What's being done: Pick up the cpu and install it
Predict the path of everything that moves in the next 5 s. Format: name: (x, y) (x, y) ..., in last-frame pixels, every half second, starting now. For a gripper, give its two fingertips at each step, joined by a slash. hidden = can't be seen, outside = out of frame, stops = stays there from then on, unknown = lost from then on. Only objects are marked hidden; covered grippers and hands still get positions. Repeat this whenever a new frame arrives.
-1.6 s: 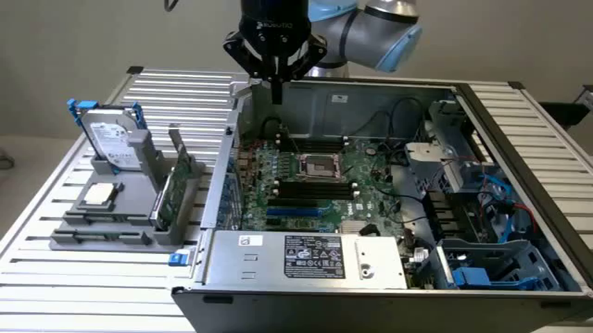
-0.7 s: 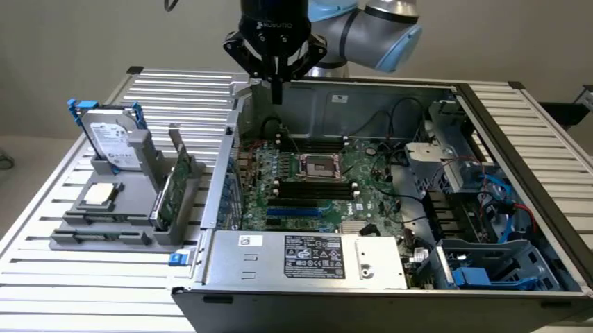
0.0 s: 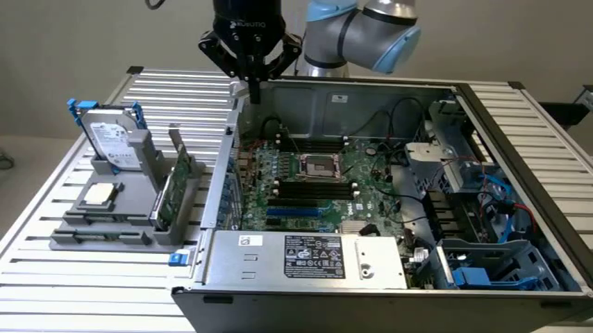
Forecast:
gripper: (256, 101)/(256, 101) (240, 101)/(240, 101) (223, 101)/(222, 101) (205, 101)/(204, 101) (187, 102)/(187, 102) (173, 106)/(172, 106) (158, 109)/(158, 109) (144, 112)/(144, 112) (130, 115)/(130, 115) (116, 117)/(115, 117) (105, 119)/(104, 119)

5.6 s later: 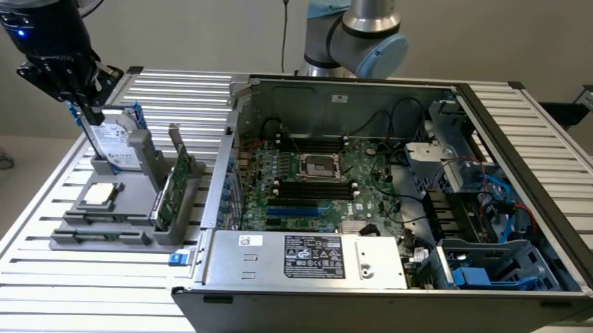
gripper: (99, 123)/(98, 123) (97, 126)/(96, 126) (93, 129)/(92, 129) (86, 133)/(86, 133) (86, 137)/(86, 137) (83, 140)/(82, 140) (78, 142)/(77, 142) (80, 145)/(67, 145) (85, 148)/(60, 147) (88, 152)/(59, 151) (89, 155)/(60, 154)

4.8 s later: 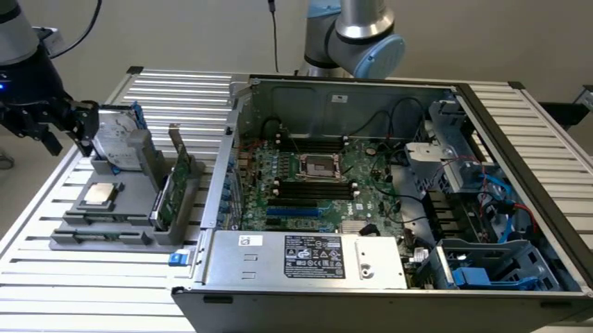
gripper: (88, 154)/(60, 153) (92, 156)/(58, 155) (96, 157)/(52, 155) (96, 157)/(52, 156) (96, 157)/(52, 156) (96, 157)/(52, 156) (96, 157)/(52, 156) (96, 157)/(52, 156) (98, 159)/(54, 158) (100, 163)/(57, 162) (104, 168)/(62, 166)

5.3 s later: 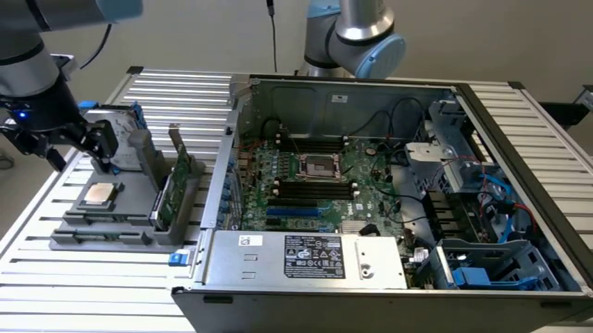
gripper: (106, 170)/(64, 169) (108, 175)/(66, 174) (109, 180)/(68, 179) (111, 184)/(70, 184) (113, 188)/(72, 187) (115, 191)/(75, 190) (117, 193)/(77, 193) (118, 194)/(78, 193) stops

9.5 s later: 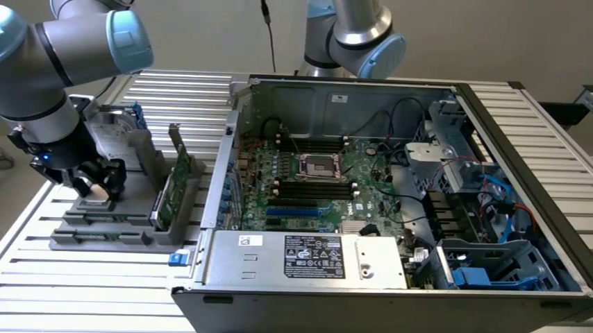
square silver CPU: (99, 193) (99, 193) (98, 193) (98, 192) (98, 192) (98, 191) (96, 189) (95, 187) (92, 183) (90, 179) (88, 176)
gripper: (115, 198)/(88, 196) (114, 197)/(87, 195) (114, 197)/(86, 194) (113, 197)/(88, 195) (112, 197)/(88, 195) (112, 196)/(87, 194) (111, 194)/(86, 192) (110, 191)/(85, 189) (108, 188)/(83, 186) (105, 184)/(79, 182) (103, 181)/(77, 178)

